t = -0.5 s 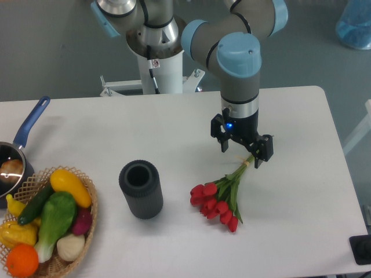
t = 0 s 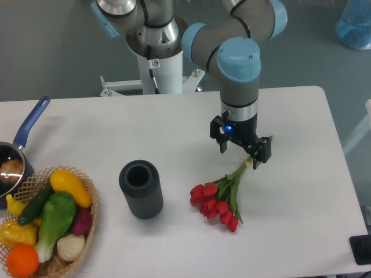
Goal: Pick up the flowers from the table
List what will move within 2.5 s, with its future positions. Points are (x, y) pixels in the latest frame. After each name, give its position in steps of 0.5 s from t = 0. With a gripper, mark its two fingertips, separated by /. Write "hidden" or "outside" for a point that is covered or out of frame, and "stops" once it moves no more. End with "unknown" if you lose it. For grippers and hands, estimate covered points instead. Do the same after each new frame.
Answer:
gripper: (255, 166)/(225, 151) (246, 173)/(219, 158) (238, 184)/(212, 167) (234, 195)/(209, 178) (222, 189)/(219, 187) (225, 183)/(225, 183)

